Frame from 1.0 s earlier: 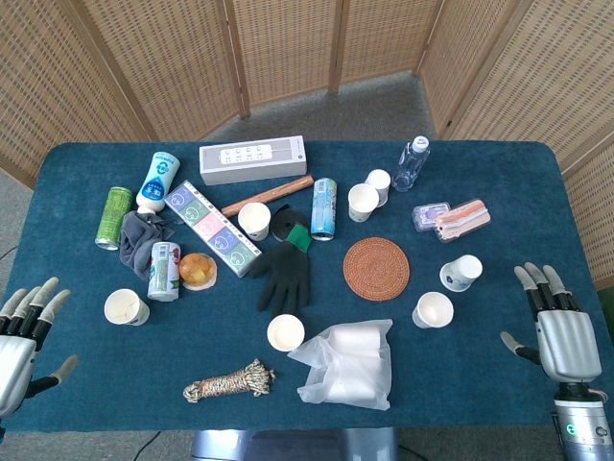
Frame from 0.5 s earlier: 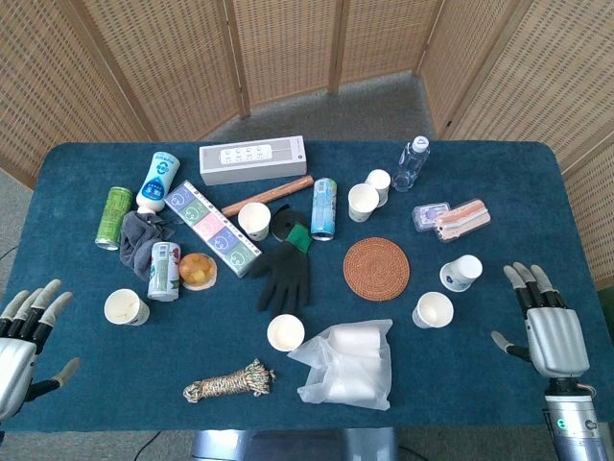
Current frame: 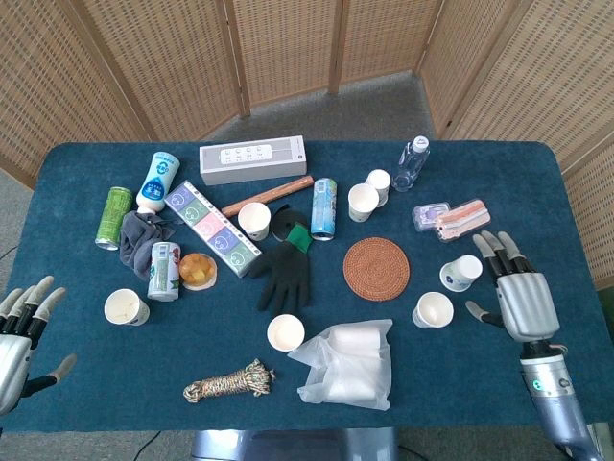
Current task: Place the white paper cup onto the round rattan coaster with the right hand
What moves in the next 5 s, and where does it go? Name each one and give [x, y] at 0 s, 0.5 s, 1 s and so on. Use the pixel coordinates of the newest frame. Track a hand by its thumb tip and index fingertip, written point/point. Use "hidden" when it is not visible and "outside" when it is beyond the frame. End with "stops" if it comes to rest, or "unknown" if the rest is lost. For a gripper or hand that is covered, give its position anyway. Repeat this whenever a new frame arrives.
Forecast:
white paper cup: [363, 203] [363, 203] [363, 203] [363, 203] [363, 203] [363, 203] [363, 203] [363, 204] [363, 207] [366, 211] [370, 218]
left robot hand: [74, 355]/[64, 289] [75, 347]/[64, 281] [74, 341]/[62, 276] [72, 338]/[59, 274] [73, 336]/[59, 273] [73, 335]/[59, 273] [72, 335]/[58, 273] [72, 335]/[59, 273] [73, 336]/[59, 273] [75, 337]/[63, 275] [79, 339]/[69, 277]
right robot hand: [468, 303]/[475, 236] [408, 269]/[395, 210] [372, 248]/[347, 196] [363, 232]/[339, 186] [371, 223]/[349, 181] [375, 224]/[353, 184] [374, 222]/[351, 183] [372, 219]/[353, 185] [373, 218]/[357, 192] [377, 219]/[363, 195] [381, 225]/[371, 201]

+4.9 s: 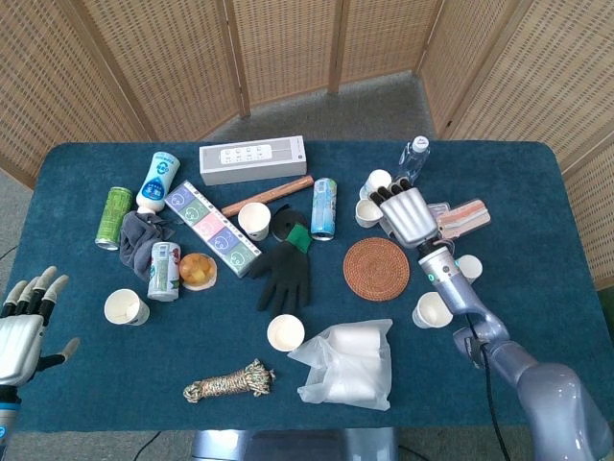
white paper cup: [369, 213] [372, 239] [379, 257] [387, 260] [391, 254] [391, 251] stops
left robot hand: [78, 339]/[67, 277] [84, 339]/[76, 278] [86, 340]/[78, 279] [89, 342]/[82, 280] [88, 342]/[81, 280] [87, 342]/[80, 280] [87, 342]/[80, 280] [84, 341]/[76, 279] [84, 342]/[75, 280] [83, 345]/[76, 282] [78, 348]/[70, 284]
right robot hand: [380, 220]/[370, 196] [387, 246]/[374, 220] [390, 262]/[377, 237] [398, 266]/[386, 240] [397, 268]/[379, 239] [395, 268]/[377, 238] [401, 276]/[376, 230] [403, 271]/[379, 215] [414, 268]/[395, 208] [442, 268]/[445, 200] [486, 300]/[502, 233]

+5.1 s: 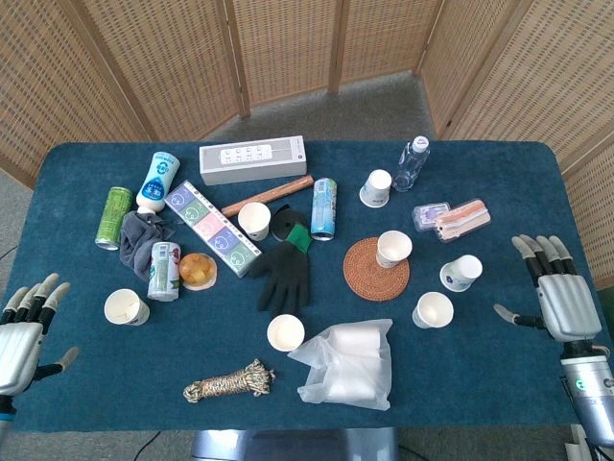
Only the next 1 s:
left robot hand: [77, 349]/[69, 284] [64, 348]/[56, 282] [63, 351]/[55, 285]
right robot hand: [495, 306]/[513, 239] [507, 339]/[522, 272] [512, 341]/[521, 273]

